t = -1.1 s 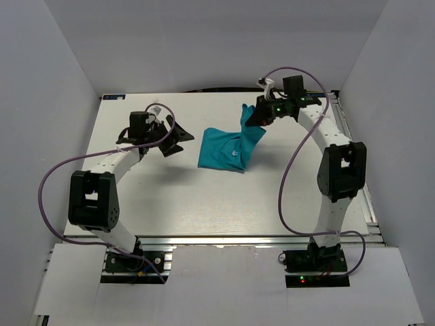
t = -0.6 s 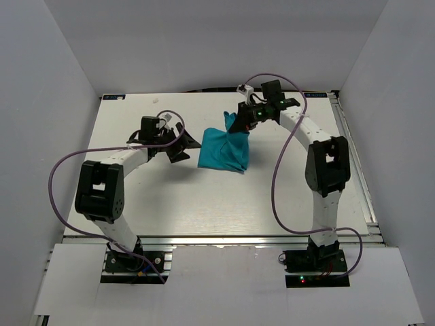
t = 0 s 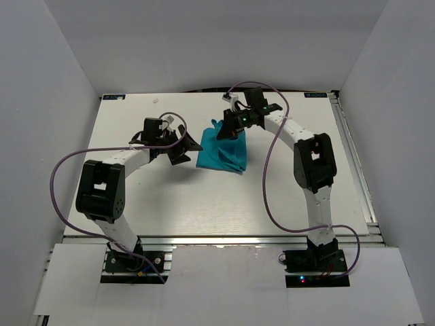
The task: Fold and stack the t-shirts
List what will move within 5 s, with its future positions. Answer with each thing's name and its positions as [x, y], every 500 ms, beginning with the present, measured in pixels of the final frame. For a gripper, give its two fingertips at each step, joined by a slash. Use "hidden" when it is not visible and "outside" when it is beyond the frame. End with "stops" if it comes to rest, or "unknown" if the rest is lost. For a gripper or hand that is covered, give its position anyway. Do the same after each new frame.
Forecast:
robot's left gripper: [191, 158]/[202, 149] [185, 161]/[198, 152] [182, 160]/[194, 151] [179, 158]/[191, 149] [178, 159]/[191, 150] [178, 159]/[191, 150] [178, 159]/[191, 150] [184, 154]/[195, 145] [213, 146]/[221, 140] [215, 148]/[221, 143] [210, 144]/[215, 138]
robot's right gripper: [217, 138]/[217, 138] [201, 144]/[210, 140] [200, 138]/[208, 131] [224, 147]/[231, 139] [226, 151]/[233, 145] [224, 150]/[226, 149] [208, 164]/[210, 160] [212, 156]/[214, 152] [233, 153]/[234, 152] [232, 157]/[233, 157] [236, 173]/[236, 173]

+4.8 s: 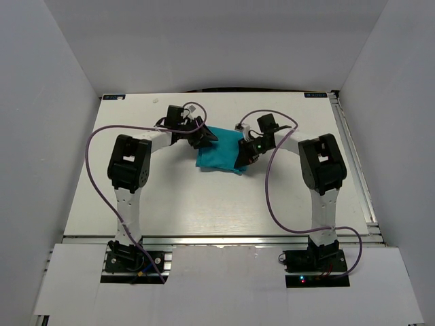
robot's left gripper: [212, 144]/[217, 139] [210, 144]/[215, 138] [204, 126]/[208, 118] [213, 122]/[216, 114] [215, 134]/[219, 126] [214, 132]/[217, 123] [200, 116]/[203, 106] [201, 126]/[204, 117] [212, 146]/[216, 138] [210, 156]/[215, 148] [206, 128]/[214, 120]
robot's right gripper: [235, 167]/[235, 167] [235, 174]/[235, 174] [236, 161]/[236, 161] [232, 148]/[232, 148] [229, 146]/[229, 146] [232, 156]/[232, 156] [232, 155]/[232, 155] [236, 142]/[236, 142] [239, 157]/[239, 157] [240, 154]/[240, 154] [249, 126]/[250, 124]

